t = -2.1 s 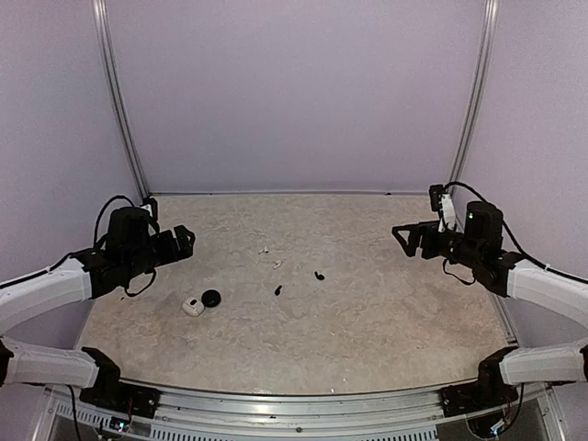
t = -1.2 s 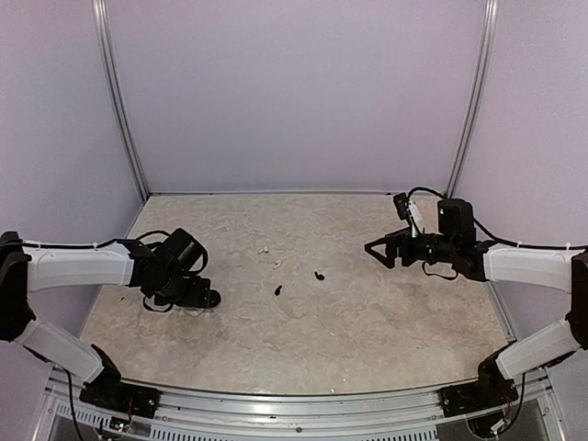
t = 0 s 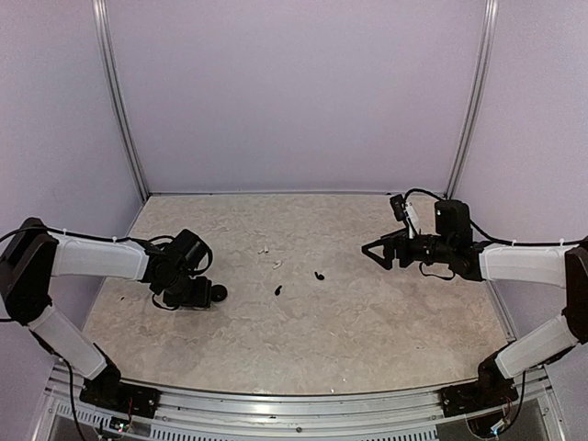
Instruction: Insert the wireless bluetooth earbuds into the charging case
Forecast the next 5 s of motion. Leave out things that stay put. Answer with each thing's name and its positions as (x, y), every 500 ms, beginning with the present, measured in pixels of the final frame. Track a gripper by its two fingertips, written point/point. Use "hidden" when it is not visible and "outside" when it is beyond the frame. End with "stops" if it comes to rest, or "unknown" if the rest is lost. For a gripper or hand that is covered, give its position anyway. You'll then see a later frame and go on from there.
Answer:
white charging case: hidden hidden hidden (295, 296) (305, 305) (302, 310) (303, 308) (324, 252) (327, 246) (325, 254) (326, 261)
robot's left gripper: (187, 301)/(209, 301) (186, 301)/(206, 303) (221, 268)/(241, 277) (287, 281)/(300, 306) (306, 285)/(316, 314) (304, 288)/(313, 317) (302, 285)/(314, 320) (276, 250)/(294, 284) (299, 257)/(308, 284) (313, 259)/(319, 280) (315, 266)/(318, 275)
robot's right gripper: (363, 249)/(381, 240) (363, 250)/(381, 241) (361, 249)/(376, 242) (345, 274)/(351, 269) (322, 292)/(324, 288) (312, 301)/(313, 299) (311, 302)/(312, 300) (334, 253)/(332, 247) (337, 252)/(334, 244) (333, 261)/(330, 252) (336, 268)/(331, 256)

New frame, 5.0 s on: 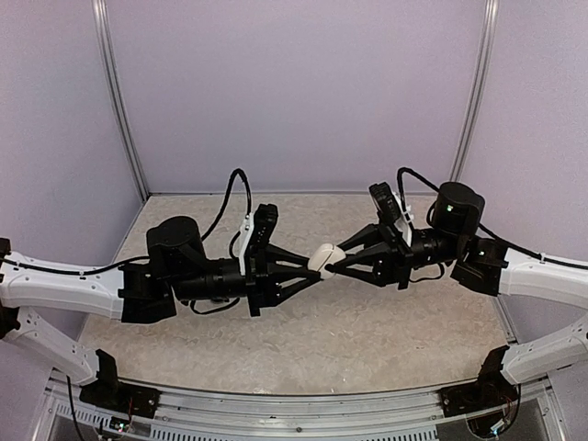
white charging case: (326, 261) (324, 267) (321, 271) (323, 280) (323, 279) (324, 278) (325, 274) (325, 269) (326, 272) stops
robot's left gripper: (315, 266)/(318, 275) (310, 271)/(312, 279) (310, 271)/(312, 280) (311, 280)/(313, 289) (311, 280)/(313, 289) (310, 261)/(314, 283) (310, 256)/(316, 279) (309, 254)/(315, 274) (297, 229)/(307, 248) (302, 240)/(309, 263) (309, 240)/(317, 260)
robot's right gripper: (336, 268)/(331, 256) (339, 289)/(333, 268) (333, 290)/(328, 271) (332, 292)/(328, 277) (331, 290)/(329, 280) (331, 288)/(329, 279) (333, 283)/(331, 275) (332, 281)/(330, 271) (333, 288)/(331, 279) stops

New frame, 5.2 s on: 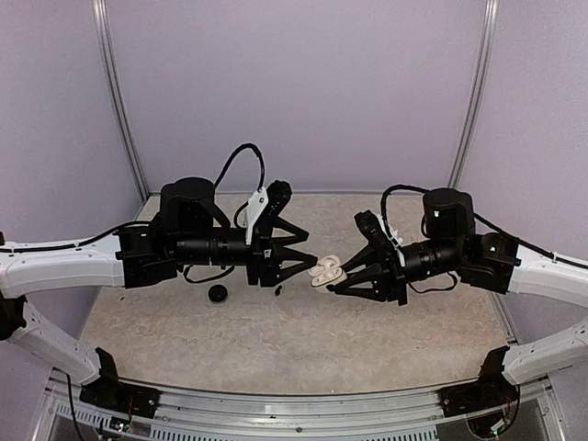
white charging case: (327, 274) (332, 277) (334, 277) (335, 279) (336, 280) (337, 278) (337, 275) stops
robot's left gripper: (306, 235)/(315, 259) (250, 179)/(265, 190) (295, 223)/(302, 246) (321, 238)/(326, 268) (325, 239)/(333, 263) (310, 222)/(319, 245) (261, 188)/(275, 194) (255, 226)/(268, 231) (259, 243)/(271, 248) (265, 251)/(270, 255) (264, 278)/(268, 280)
robot's right gripper: (336, 289)/(334, 279) (342, 290)/(341, 281) (344, 289)/(343, 280) (344, 290)/(343, 281) (345, 294)/(344, 285) (346, 291)/(345, 282) stops

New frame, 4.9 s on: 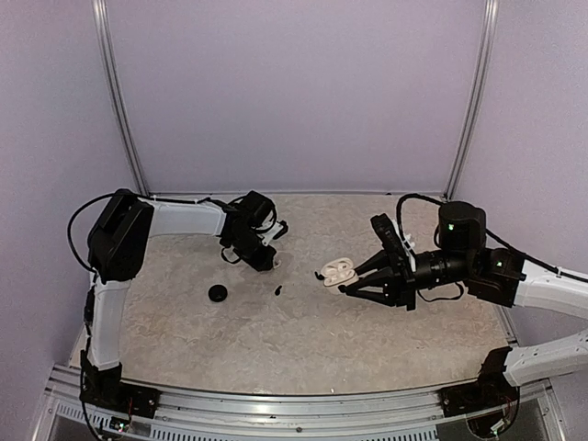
white charging case: (339, 275) (341, 275) (341, 276) (342, 276) (342, 277) (342, 277) (342, 277) (345, 270) (350, 262) (352, 252) (346, 249)
white earbud: hidden hidden hidden hidden hidden (223, 363) hidden hidden hidden (277, 236) (294, 232)
robot's left gripper: (266, 266)/(270, 269) (248, 324)/(253, 327) (229, 359)/(237, 365) (230, 351)/(241, 361) (228, 354)/(236, 364) (228, 357)/(234, 363) (228, 358)/(234, 366) (229, 360)/(234, 365) (255, 316)/(260, 320) (271, 236)/(276, 239) (291, 222)/(296, 228)
robot's right gripper: (347, 289)/(346, 280) (350, 290)/(349, 280) (350, 291)/(349, 282) (350, 291)/(349, 282) (350, 291)/(349, 282) (350, 291)/(349, 282) (351, 292)/(349, 282) (350, 291)/(349, 282) (353, 282)/(353, 272) (358, 269)/(360, 258) (348, 269)/(350, 256)

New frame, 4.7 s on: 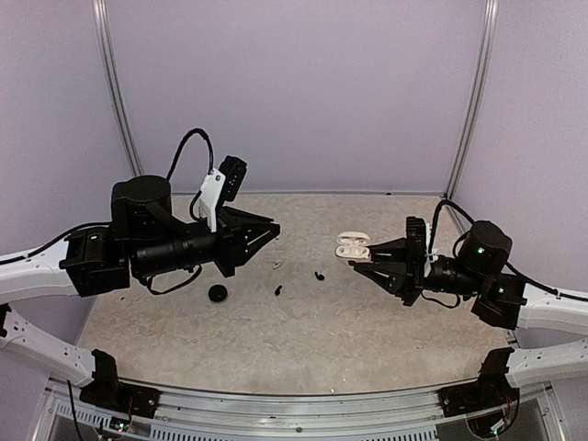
white charging case: (353, 248) (342, 250) (338, 248) (338, 246) (338, 245) (339, 243) (341, 239) (341, 236) (338, 253) (337, 263) (336, 263)
white earbud: (277, 236) (302, 230) (320, 233) (326, 235) (327, 237) (328, 235) (330, 237) (332, 238) (329, 256) (327, 266) (328, 267)
robot's left gripper: (272, 224)/(277, 229) (302, 227)/(307, 234) (321, 231)/(326, 238) (325, 233)/(330, 240) (323, 234)/(328, 241) (326, 234)/(332, 241) (325, 236)/(334, 247) (315, 241)/(334, 267) (287, 225)/(317, 269) (298, 232)/(323, 274) (298, 229)/(324, 266)
robot's right gripper: (356, 266)/(358, 254) (345, 268)/(347, 256) (340, 264)/(342, 253) (340, 262)/(341, 251) (340, 262)/(341, 251) (340, 259)/(342, 249) (342, 256)/(344, 246) (343, 253)/(345, 243) (342, 269)/(342, 257) (342, 283)/(341, 270) (341, 283)/(340, 270)

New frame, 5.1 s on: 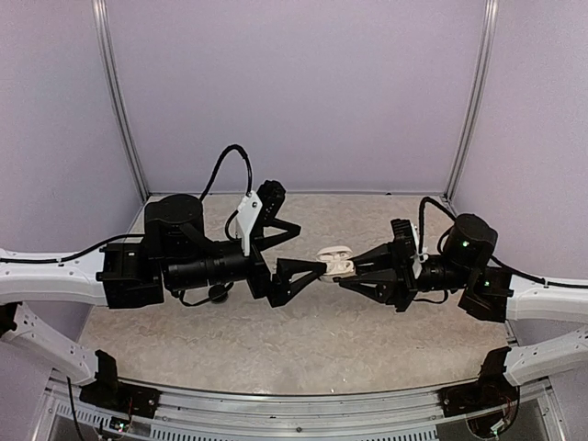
white charging case: (336, 263) (340, 256) (352, 248) (352, 251) (351, 252) (351, 252) (350, 253) (349, 255) stops
white earbud: (328, 266) (332, 259) (343, 251) (344, 254) (343, 254) (343, 255) (342, 255) stops
robot's left gripper: (299, 230)/(325, 267) (281, 215)/(307, 245) (253, 212)/(278, 219) (269, 242)/(290, 248) (272, 256)/(287, 262) (276, 261)/(283, 264) (262, 283)/(267, 285) (244, 337)/(249, 340) (231, 353)/(241, 361) stops
robot's right gripper: (341, 282)/(340, 269) (342, 277)/(341, 265) (356, 263)/(357, 253) (357, 265)/(358, 256) (356, 266)/(357, 257) (356, 266)/(357, 257) (355, 267)/(356, 258) stops

